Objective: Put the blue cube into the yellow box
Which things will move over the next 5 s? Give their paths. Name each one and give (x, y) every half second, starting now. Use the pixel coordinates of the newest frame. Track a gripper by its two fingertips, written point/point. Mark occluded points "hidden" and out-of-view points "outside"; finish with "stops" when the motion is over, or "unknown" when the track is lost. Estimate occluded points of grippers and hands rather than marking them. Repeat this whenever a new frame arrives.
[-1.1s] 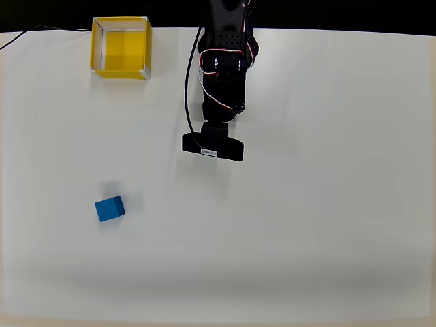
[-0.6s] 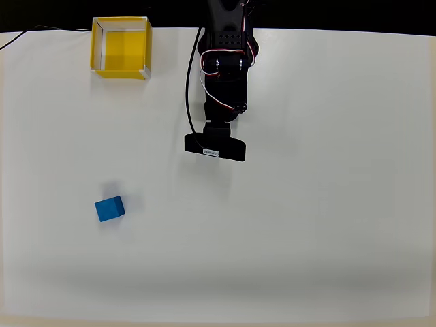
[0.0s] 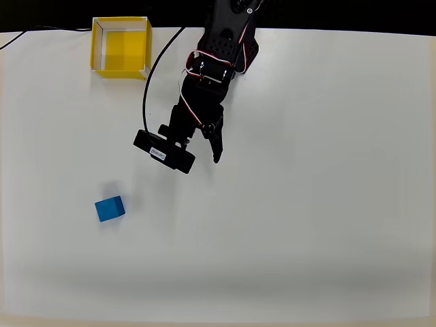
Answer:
blue cube: (110, 208) (110, 208) (110, 208) (110, 208) (109, 208) (107, 208) (106, 208) (105, 208) (97, 203) (67, 180) (53, 119)
gripper: (185, 151)/(211, 163) (119, 152)/(151, 187) (97, 168)/(128, 203) (92, 190)/(126, 223) (96, 203)/(130, 232) (92, 209)/(125, 236) (90, 212)/(110, 229) (89, 213)/(104, 225) (90, 212)/(105, 224) (58, 202)/(72, 218) (10, 108)/(15, 129)

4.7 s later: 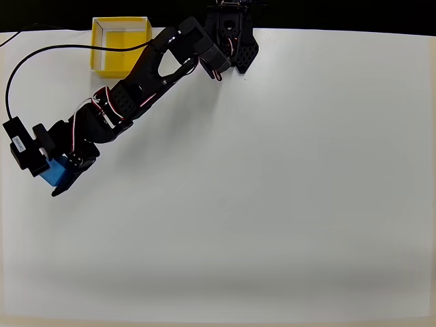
blue cube: (54, 171) (52, 85) (64, 34) (92, 37) (109, 42) (119, 45) (128, 45) (134, 44) stops
gripper: (37, 176)/(48, 194) (17, 60)/(17, 82) (53, 27)/(49, 47) (83, 34)/(79, 53) (100, 37)/(98, 56) (105, 38)/(104, 60) (102, 33)/(100, 62) (90, 28)/(89, 46) (121, 114)/(121, 114) (206, 150)/(206, 150) (220, 134)/(220, 134)

